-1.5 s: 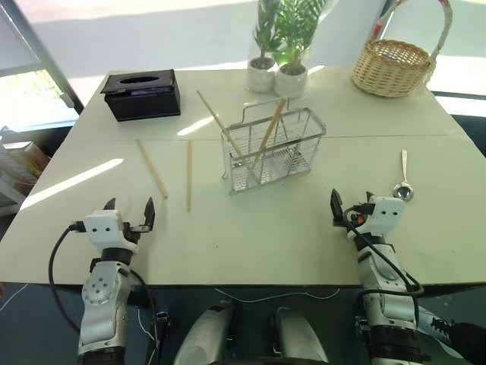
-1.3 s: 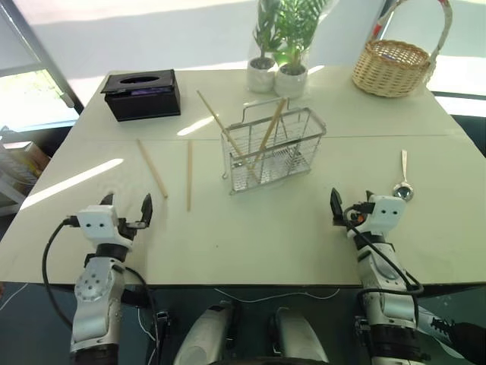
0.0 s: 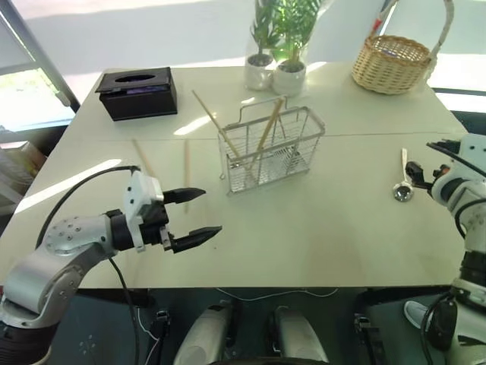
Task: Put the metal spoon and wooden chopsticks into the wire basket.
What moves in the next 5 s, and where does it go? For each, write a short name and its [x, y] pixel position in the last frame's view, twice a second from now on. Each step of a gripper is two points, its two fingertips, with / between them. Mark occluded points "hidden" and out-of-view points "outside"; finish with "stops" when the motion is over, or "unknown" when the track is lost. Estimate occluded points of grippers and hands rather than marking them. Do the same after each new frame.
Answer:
metal spoon: [403, 178] [403, 178] [403, 178] [403, 178] [399, 176] [372, 133] [337, 79] [312, 69] [299, 103] [297, 133] [299, 134]
wooden chopstick: [264, 140] [264, 140] [264, 140] [264, 140] [264, 140] [264, 140] [264, 140] [264, 140] [260, 137] [254, 132] [252, 130]
left gripper: [206, 192]/[222, 227] [207, 188]/[227, 223] [205, 185]/[228, 219] [204, 182]/[228, 217] [204, 183]/[228, 217] [197, 176]/[222, 208] [190, 170]/[215, 198] [185, 165]/[211, 191] [183, 163]/[210, 188] [178, 164]/[207, 188] [169, 166]/[199, 186]
right gripper: [409, 163]/[443, 158] [395, 166]/[430, 164] [386, 169]/[420, 168] [384, 168]/[418, 168] [398, 173]/[403, 173] [369, 130]/[375, 130] [333, 76]/[340, 76] [308, 65]/[315, 66] [293, 80]/[310, 79] [292, 77]/[327, 70] [304, 80]/[339, 63]

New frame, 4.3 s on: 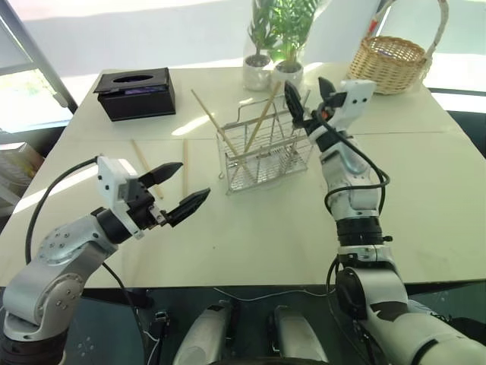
wooden chopstick: [188, 176] [188, 176] [188, 176] [188, 176] [188, 176] [188, 176] [187, 174] [184, 173] [180, 172] [170, 106] [200, 42]
left gripper: [183, 163]/[210, 189] [172, 165]/[201, 188] [169, 165]/[199, 179] [169, 164]/[199, 169] [172, 164]/[202, 163] [172, 164]/[202, 162] [172, 165]/[195, 165] [173, 166]/[189, 167] [174, 168]/[182, 168] [166, 106]/[171, 106] [197, 17]/[202, 18]
right gripper: [286, 80]/[320, 77] [301, 73]/[338, 59] [301, 106]/[332, 85] [296, 150]/[320, 123] [293, 174]/[313, 144] [293, 170]/[315, 143] [292, 168]/[314, 141] [291, 167]/[314, 140] [292, 167]/[315, 140] [294, 164]/[319, 140] [294, 161]/[319, 138]

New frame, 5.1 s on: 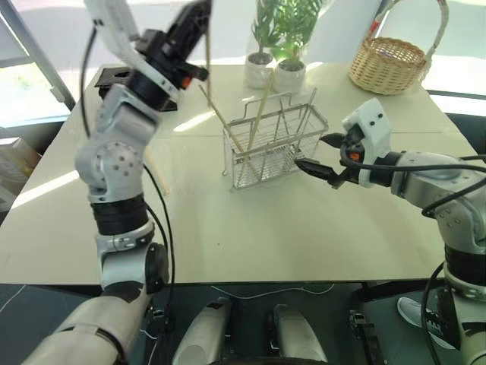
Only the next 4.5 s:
wooden chopstick: [208, 32] [245, 70] [251, 100] [257, 125] stops
wooden chopstick: [151, 169] [151, 169] [151, 169] [151, 169] [154, 165] [154, 165] [155, 164] [150, 167] [182, 74] [216, 21]
left gripper: [205, 0]/[210, 2] [244, 84]/[248, 86] [245, 84]/[258, 88] [223, 56]/[250, 54] [115, 141]/[137, 137] [141, 160]/[158, 154] [146, 163]/[159, 157] [147, 164]/[152, 163] [181, 66]/[187, 67] [216, 7]/[222, 10]
right gripper: [294, 160]/[319, 138] [293, 159]/[320, 137] [293, 158]/[320, 137] [292, 155]/[318, 135] [283, 149]/[307, 127] [278, 155]/[299, 130] [279, 154]/[301, 129] [280, 153]/[303, 128] [291, 147]/[314, 124] [303, 142]/[328, 123]

